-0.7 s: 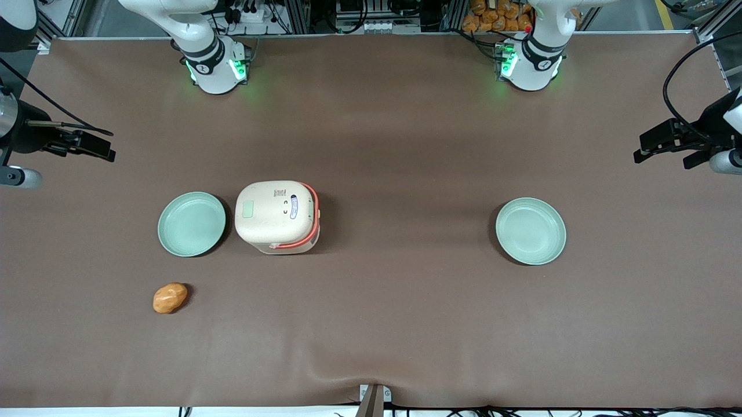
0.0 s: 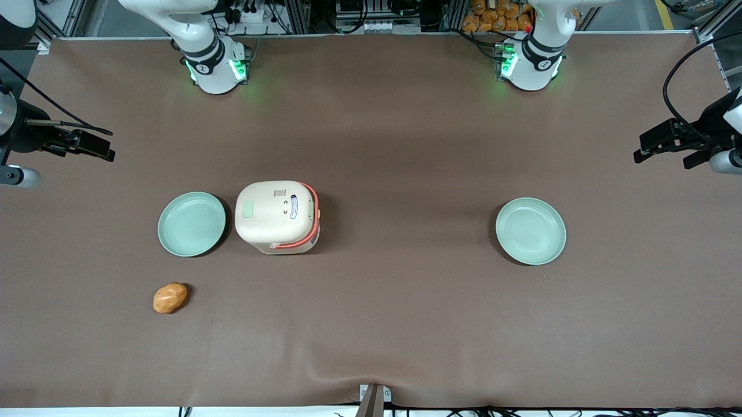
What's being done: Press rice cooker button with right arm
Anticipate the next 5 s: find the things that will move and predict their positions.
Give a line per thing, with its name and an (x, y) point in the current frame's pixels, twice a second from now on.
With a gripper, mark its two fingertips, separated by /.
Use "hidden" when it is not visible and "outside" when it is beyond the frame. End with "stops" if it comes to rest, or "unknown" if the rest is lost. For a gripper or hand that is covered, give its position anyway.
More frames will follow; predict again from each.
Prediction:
gripper: (70, 153)/(113, 158) (78, 154)/(122, 157) (109, 154)/(155, 152) (176, 165)/(217, 157) (227, 179)/(233, 178) (245, 200)/(246, 199) (245, 203)/(246, 203) (247, 204)/(248, 204) (248, 204)/(249, 204) (242, 193)/(249, 192) (210, 174)/(239, 169)

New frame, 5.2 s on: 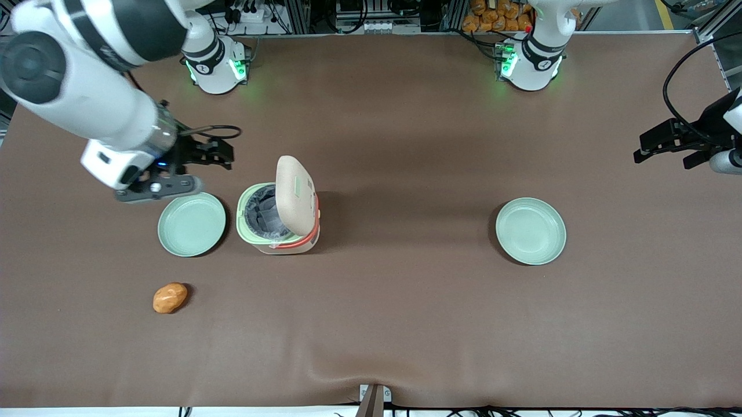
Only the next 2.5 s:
gripper: (185, 172)/(226, 165) (104, 165)/(150, 163) (60, 157)/(107, 153) (51, 155)/(98, 151) (53, 155)/(100, 151) unknown

